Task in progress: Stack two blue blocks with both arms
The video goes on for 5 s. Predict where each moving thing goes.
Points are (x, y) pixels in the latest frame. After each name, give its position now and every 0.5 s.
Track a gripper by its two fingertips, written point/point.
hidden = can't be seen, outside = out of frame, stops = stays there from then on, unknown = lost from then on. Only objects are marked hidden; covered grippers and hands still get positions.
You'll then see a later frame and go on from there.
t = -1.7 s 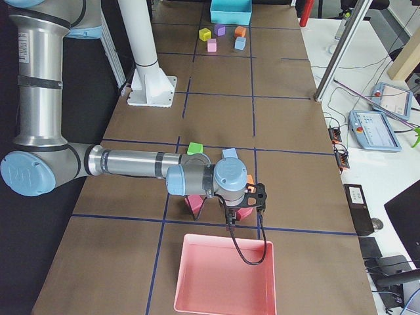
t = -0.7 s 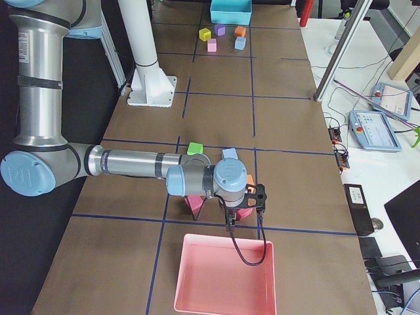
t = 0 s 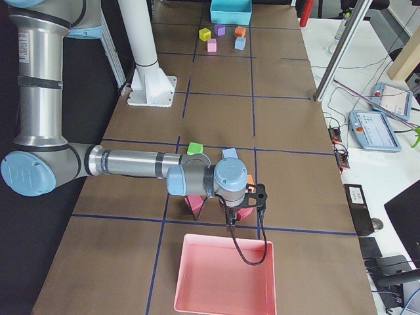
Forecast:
light blue block: (230, 157) (230, 157) (230, 157) (230, 157) (230, 157) (230, 157) (230, 157) (230, 157) (234, 147) (235, 124) (234, 91)
robot's right gripper: (232, 201)/(232, 225) (242, 181)/(243, 204) (249, 150)/(252, 170) (245, 135)/(246, 152) (238, 139)/(240, 154) (233, 144)/(235, 159) (230, 149)/(232, 163) (228, 151)/(230, 164) (232, 148)/(233, 157) (236, 117)/(237, 125) (234, 88)/(234, 94)

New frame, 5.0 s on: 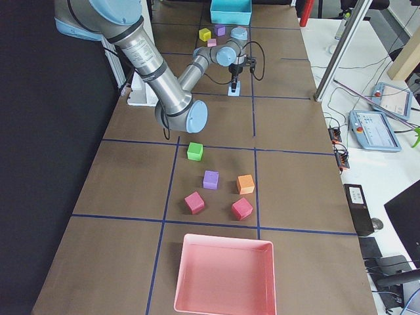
robot's left gripper: outside outside outside outside outside outside outside/(241, 1) (246, 16)/(241, 21) (244, 29)/(240, 35) (242, 33)/(238, 39) (242, 36)/(238, 42)
robot's right gripper: (234, 87)/(233, 93) (230, 84)/(229, 90) (230, 86)/(229, 92) (230, 85)/(228, 92) (230, 81)/(228, 90) (230, 63)/(228, 73) (235, 56)/(235, 67) (251, 70)/(254, 84) (258, 92)/(265, 107) (260, 103)/(268, 118) (259, 107)/(267, 122)

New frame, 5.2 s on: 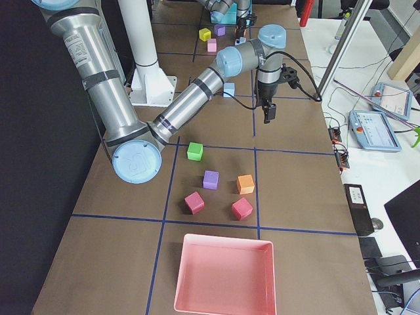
light blue block: (240, 43) (240, 43) (241, 42) (244, 37) (242, 42) (237, 53) (233, 64) (232, 75) (232, 79) stops
robot's left gripper: (242, 37)/(238, 43) (241, 40)/(238, 46) (241, 40)/(239, 44) (245, 33)/(243, 38) (243, 39)/(242, 43) (237, 49)/(236, 54) (232, 61)/(232, 66) (231, 73)/(231, 79) (231, 76)/(231, 82) stops
robot's right gripper: (259, 107)/(267, 123) (259, 107)/(266, 123) (257, 110)/(264, 126) (240, 141)/(246, 160) (226, 171)/(229, 192) (227, 186)/(231, 208) (222, 190)/(225, 213) stops

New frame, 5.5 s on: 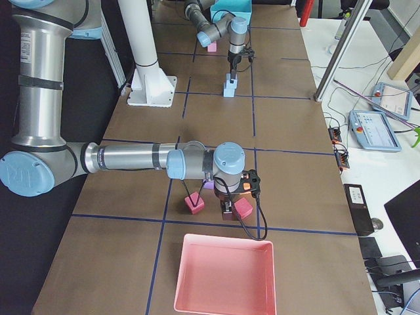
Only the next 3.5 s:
robot's left gripper: (231, 74)/(231, 83) (231, 66)/(231, 75) (234, 42)/(233, 50) (244, 14)/(241, 21) outside/(240, 3) outside/(238, 0) outside outside

